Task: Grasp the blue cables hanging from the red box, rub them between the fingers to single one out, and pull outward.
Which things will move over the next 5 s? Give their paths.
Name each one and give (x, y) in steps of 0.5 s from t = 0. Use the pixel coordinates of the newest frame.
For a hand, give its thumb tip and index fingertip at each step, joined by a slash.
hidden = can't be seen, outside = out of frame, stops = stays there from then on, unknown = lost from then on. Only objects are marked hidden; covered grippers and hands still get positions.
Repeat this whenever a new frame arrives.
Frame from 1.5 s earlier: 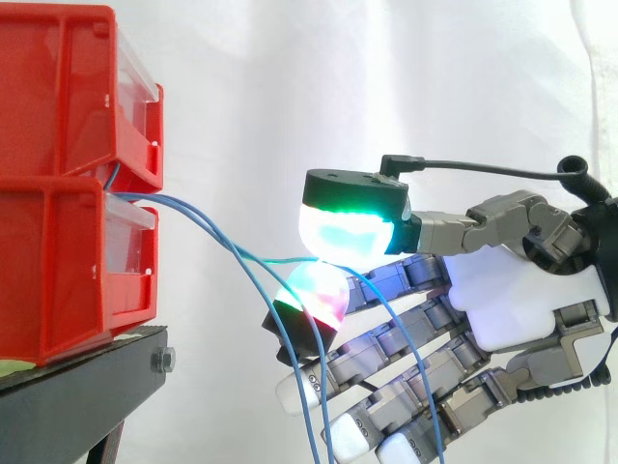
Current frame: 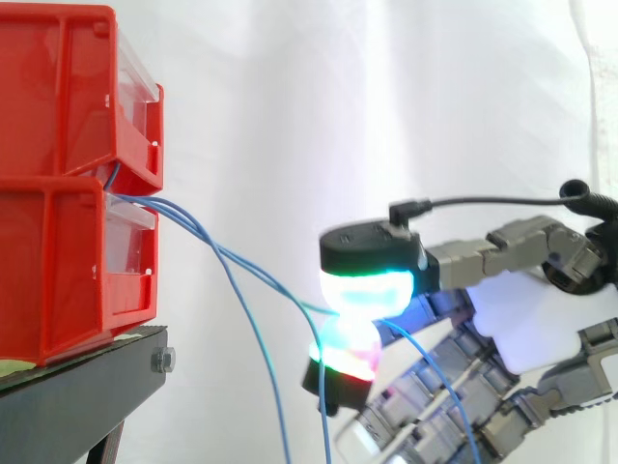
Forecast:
blue cable: (334, 313) (356, 310) (357, 299) (343, 283) (329, 266) (332, 268) (340, 274) (348, 280) (314, 282) (332, 262) (330, 252)
blue cable: (241, 299) (215, 300) (204, 301) (204, 301) (204, 301) (205, 301) (207, 301) (209, 301) (178, 308) (194, 306) (195, 306)
blue cable: (283, 288) (238, 297) (216, 302) (209, 304) (201, 307) (207, 305) (216, 303) (225, 301) (185, 310) (201, 306) (203, 306)
five-fingered robot hand: (362, 305)/(351, 330) (393, 302)/(386, 327) (398, 291)/(391, 316) (385, 274)/(374, 300) (372, 258)/(357, 284) (368, 259)/(353, 286) (368, 264)/(353, 292) (367, 270)/(353, 299) (374, 268)/(350, 294) (373, 270)/(350, 293) (367, 256)/(349, 292)

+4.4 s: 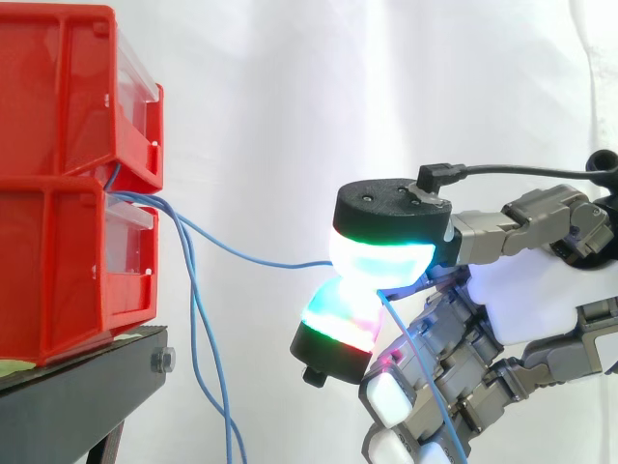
blue cable: (332, 264) (330, 252) (329, 252) (341, 236) (350, 201) (361, 199) (370, 205) (367, 207) (358, 207) stops
five-fingered robot hand: (374, 274)/(350, 294) (368, 257)/(350, 292) (364, 252)/(349, 290) (368, 222)/(356, 266) (374, 181)/(360, 221) (388, 184)/(377, 215) (399, 194)/(389, 220) (399, 199)/(387, 226) (394, 202)/(379, 228) (385, 203)/(375, 223) (383, 197)/(376, 226)

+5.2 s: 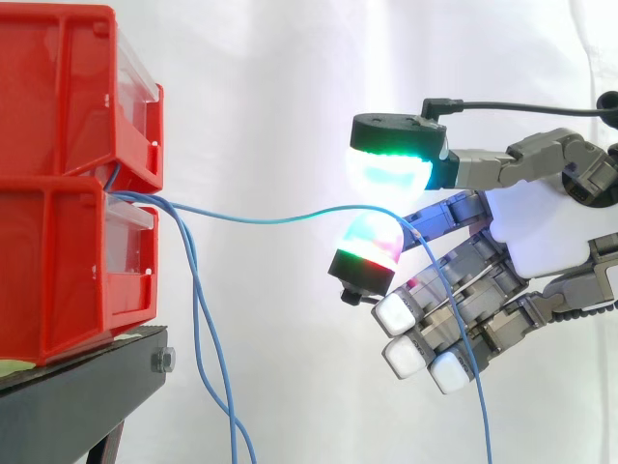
blue cable: (357, 207) (357, 206) (357, 205) (360, 209) (362, 212) (362, 211) (366, 208) (365, 213) (346, 233) (334, 240) (336, 237)
five-fingered robot hand: (382, 194)/(377, 227) (382, 196)/(377, 227) (382, 198)/(377, 227) (382, 202)/(377, 228) (383, 205)/(378, 229) (385, 203)/(379, 226) (386, 200)/(383, 223) (388, 205)/(384, 229) (379, 221)/(370, 248) (372, 228)/(359, 257) (376, 225)/(362, 254)

